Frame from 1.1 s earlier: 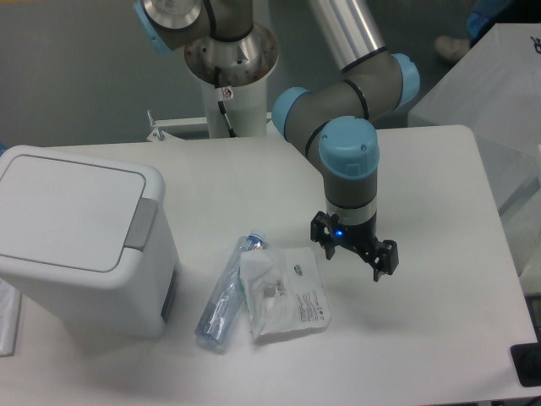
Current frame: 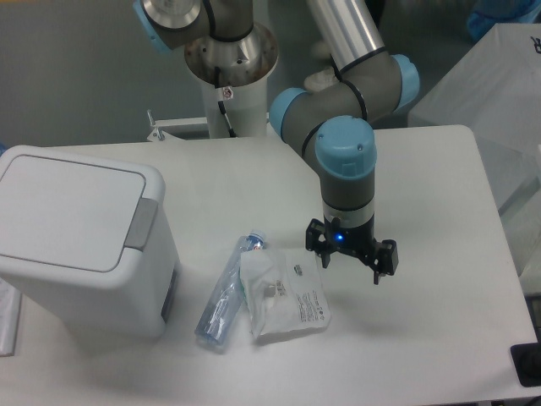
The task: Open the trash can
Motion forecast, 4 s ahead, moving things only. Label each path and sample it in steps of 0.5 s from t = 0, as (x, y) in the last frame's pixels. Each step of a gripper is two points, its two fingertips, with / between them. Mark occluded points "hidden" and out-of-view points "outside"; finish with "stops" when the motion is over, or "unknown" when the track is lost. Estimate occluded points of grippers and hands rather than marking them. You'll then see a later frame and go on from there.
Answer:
white trash can lid: (68, 212) (68, 212) (68, 212) (68, 212) (68, 212) (57, 204) (8, 167) (7, 173) (7, 173)
gripper: (378, 279)/(330, 265) (347, 292)/(295, 285) (304, 299)/(248, 289) (252, 272)/(191, 251) (205, 247)/(148, 219) (203, 256)/(147, 229) (204, 256)/(148, 229) (225, 256)/(167, 230) (303, 286)/(249, 262)

